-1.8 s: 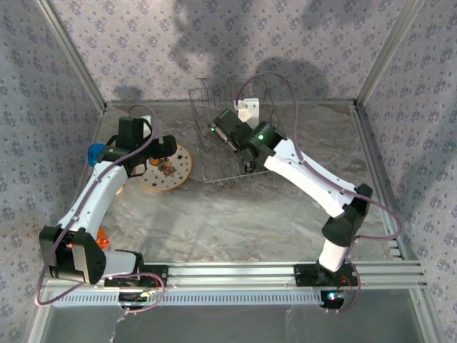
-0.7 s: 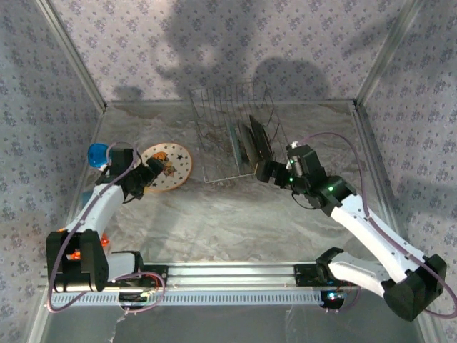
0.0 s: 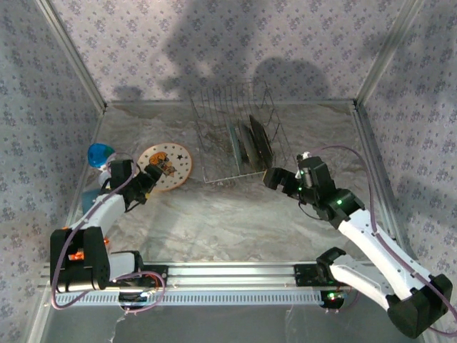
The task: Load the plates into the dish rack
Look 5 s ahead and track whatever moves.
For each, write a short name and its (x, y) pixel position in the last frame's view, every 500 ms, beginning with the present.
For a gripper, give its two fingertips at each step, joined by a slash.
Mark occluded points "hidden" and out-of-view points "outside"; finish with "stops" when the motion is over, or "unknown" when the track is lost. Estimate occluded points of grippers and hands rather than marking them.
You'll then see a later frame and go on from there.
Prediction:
white star-patterned plate with orange rim: (164, 167) (164, 167) (166, 165) (168, 162) (169, 159) (167, 159) (164, 156) (160, 153) (159, 147) (166, 136) (174, 126)
robot's left gripper: (150, 190)/(160, 173) (150, 191)/(160, 174) (153, 189)/(161, 173) (154, 187)/(159, 176) (157, 176)/(157, 176) (154, 173)/(154, 172) (150, 170)/(150, 170) (147, 167)/(147, 166) (139, 162)/(140, 162) (141, 152)/(141, 152) (152, 143)/(152, 143)
robot's right gripper: (267, 176)/(289, 184) (268, 177)/(290, 186) (269, 177)/(290, 187) (270, 178)/(291, 188) (271, 177)/(293, 187) (272, 177)/(293, 187) (272, 177)/(293, 187) (272, 176)/(293, 187) (270, 174)/(291, 184) (261, 165)/(281, 174) (247, 149)/(264, 153)

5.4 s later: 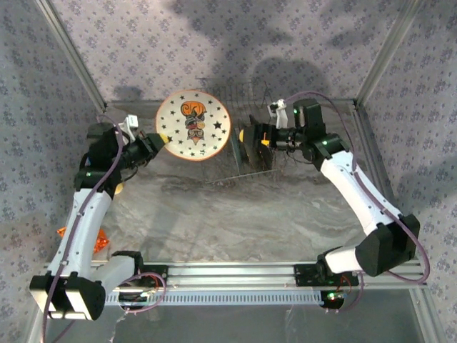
white star-patterned plate with orange rim: (193, 125) (203, 126) (206, 128) (206, 127) (208, 128) (210, 129) (219, 129) (226, 129) (222, 128) (219, 127) (217, 132)
robot's left gripper: (166, 139)/(166, 139) (174, 140)/(175, 139) (178, 141)/(179, 141) (179, 140)/(179, 140) (179, 139)/(179, 139) (176, 142)/(185, 133) (175, 143)/(188, 133) (172, 147)/(187, 138) (166, 143)/(184, 136) (161, 145)/(180, 138) (159, 145)/(179, 139)
robot's right gripper: (241, 136)/(257, 139) (233, 133)/(247, 136) (229, 126)/(237, 128) (231, 126)/(235, 127) (235, 125)/(235, 125) (236, 126)/(237, 126) (246, 128)/(247, 129) (254, 127)/(255, 128) (251, 131)/(252, 131) (238, 123)/(239, 122) (220, 123)/(221, 123)

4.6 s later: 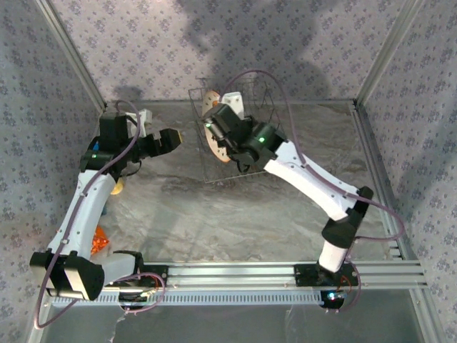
white star-patterned plate with orange rim: (218, 126) (216, 133) (215, 140) (214, 146) (214, 150) stops
robot's left gripper: (160, 144)/(179, 138) (160, 148)/(179, 142) (158, 150)/(178, 144) (158, 151)/(178, 144) (158, 151)/(178, 144) (156, 153)/(176, 146) (157, 153)/(177, 146) (155, 155)/(176, 148) (149, 153)/(172, 148) (144, 152)/(170, 154) (139, 146)/(167, 149)
robot's right gripper: (232, 123)/(233, 123) (221, 125)/(222, 124) (223, 131)/(224, 130) (223, 138)/(224, 138) (221, 142)/(222, 142) (219, 150)/(223, 149) (211, 150)/(226, 149) (217, 139)/(241, 138) (269, 133)/(298, 140) (307, 145)/(333, 159) (309, 147)/(335, 158)

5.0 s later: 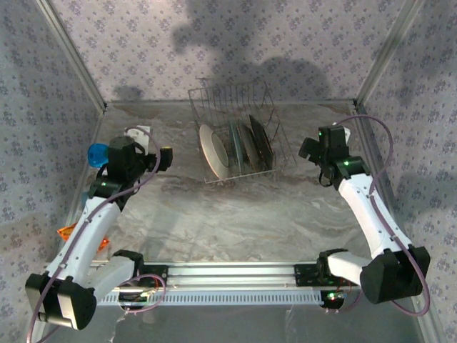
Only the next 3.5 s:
robot's left gripper: (139, 146)/(167, 149) (145, 153)/(171, 157) (134, 162)/(161, 162) (130, 161)/(156, 160) (129, 161)/(156, 160) (129, 159)/(156, 158) (127, 161)/(153, 159) (131, 162)/(156, 161)
robot's right gripper: (309, 147)/(335, 158) (306, 149)/(332, 154) (306, 152)/(331, 156) (302, 153)/(326, 155) (293, 155)/(316, 153) (294, 153)/(317, 151) (310, 159)/(334, 162) (309, 161)/(333, 164)

